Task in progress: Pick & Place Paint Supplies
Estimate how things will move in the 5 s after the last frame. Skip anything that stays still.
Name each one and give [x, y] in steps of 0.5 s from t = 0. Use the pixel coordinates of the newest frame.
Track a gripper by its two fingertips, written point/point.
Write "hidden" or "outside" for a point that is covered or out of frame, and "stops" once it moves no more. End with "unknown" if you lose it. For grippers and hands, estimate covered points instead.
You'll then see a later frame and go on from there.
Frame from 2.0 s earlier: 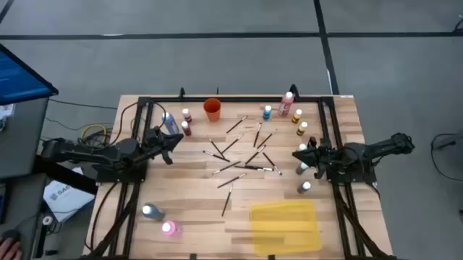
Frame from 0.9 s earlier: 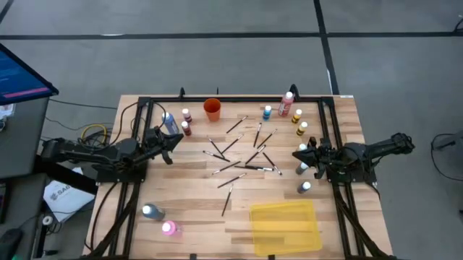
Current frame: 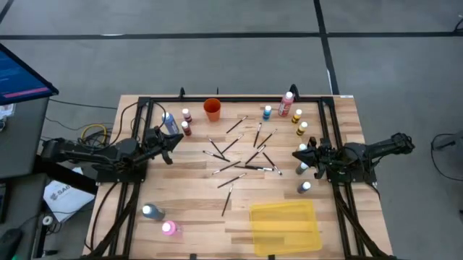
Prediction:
robot's left gripper: [183, 135]/[183, 135] [183, 134]/[183, 134] [177, 126]/[177, 126] [169, 119]/[169, 119] [170, 119]/[170, 120] [173, 120]/[173, 122] stops
robot's right gripper: [292, 154]/[292, 154] [292, 154]/[292, 154] [292, 154]/[292, 154] [293, 152]/[293, 152] [302, 130]/[302, 127] [279, 138]/[284, 132] [280, 167]/[284, 158] [281, 173]/[285, 165] [280, 176]/[285, 168] [279, 178]/[284, 169] [281, 177]/[284, 172]

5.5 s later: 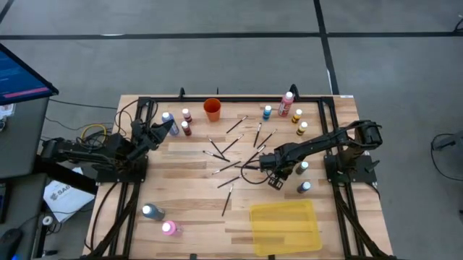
black paintbrush: hidden [271, 160] [250, 140] [226, 123] [218, 114] [216, 112] [217, 113] [216, 113] stops
robot's left gripper: [173, 121]/[173, 122] [173, 120]/[172, 122] [173, 120]/[172, 122] [171, 118]/[170, 120] [168, 115]/[167, 116] [167, 114]/[167, 115] stops
robot's right gripper: [283, 175]/[284, 175] [288, 171]/[288, 171] [259, 155]/[259, 155] [228, 132]/[228, 132] [222, 119]/[222, 119] [215, 118]/[215, 118] [219, 117]/[219, 117] [217, 120]/[217, 120] [214, 118]/[214, 118] [213, 116]/[214, 118] [211, 110]/[213, 113]

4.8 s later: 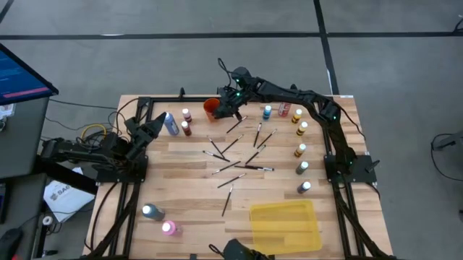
robot's right gripper: [212, 114]/[214, 117] [219, 98]/[218, 100] [260, 93]/[262, 92] [268, 110]/[276, 108] [262, 121]/[271, 119] [257, 121]/[264, 120] [263, 130]/[268, 129] [255, 129]/[260, 130] [256, 127]/[264, 129] [258, 121]/[265, 123] [257, 123]/[264, 124]

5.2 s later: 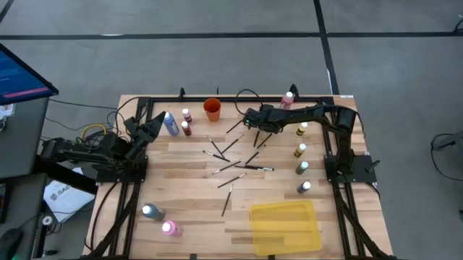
black paintbrush: [258, 135] [258, 135] [259, 136] [257, 135] [244, 128] [231, 122] [214, 108] [206, 105] [208, 107] stops
robot's right gripper: [258, 121]/[265, 122] [257, 123]/[263, 124] [259, 123]/[263, 124] [261, 124]/[261, 124] [254, 126]/[254, 126] [230, 101]/[230, 101] [219, 79]/[219, 79] [206, 79]/[206, 79] [206, 84]/[206, 84] stops

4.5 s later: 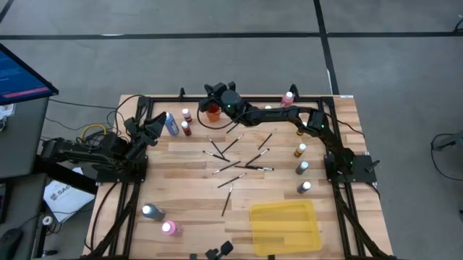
robot's left gripper: [166, 113]/[166, 115] [166, 113]/[166, 115] [167, 114]/[167, 117] [207, 133]/[211, 140] [239, 115]/[243, 121] [243, 112]/[247, 118] [241, 113]/[246, 119] [239, 117]/[243, 123] [235, 122]/[238, 128] [230, 122]/[232, 129] [228, 125]/[231, 131]
robot's right gripper: [206, 85]/[206, 85] [205, 86]/[207, 85] [223, 87]/[229, 83] [266, 117]/[274, 113] [282, 145]/[288, 141] [286, 156]/[291, 152] [286, 156]/[291, 152] [286, 154]/[291, 151] stops

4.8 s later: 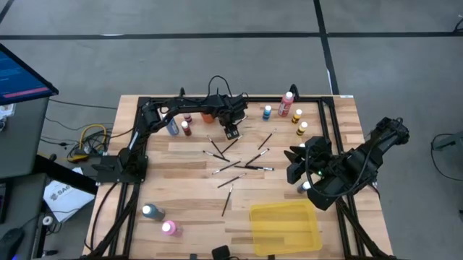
black paintbrush: [237, 124] [237, 124] [237, 124] [235, 125] [228, 123] [206, 107] [198, 105] [199, 106] [199, 105] [200, 102] [203, 93]
black paintbrush: [232, 144] [232, 144] [232, 144] [232, 148] [231, 154] stops
robot's left gripper: [229, 123]/[232, 129] [228, 126]/[230, 131] [230, 136]/[230, 136] [229, 139]/[229, 139] [221, 131]/[221, 131] [199, 118]/[199, 118] [194, 117]/[194, 117] [195, 117]/[195, 117] [198, 117]/[198, 117] [197, 113]/[198, 114] [189, 109]/[194, 115]
robot's right gripper: [285, 151]/[290, 147] [284, 151]/[289, 148] [283, 151]/[288, 147] [275, 145]/[281, 141] [269, 134]/[276, 131] [227, 100]/[235, 95] [200, 96]/[206, 90] [202, 89]/[208, 83] [204, 88]/[205, 86] [205, 85]/[205, 85] [212, 69]/[212, 69]

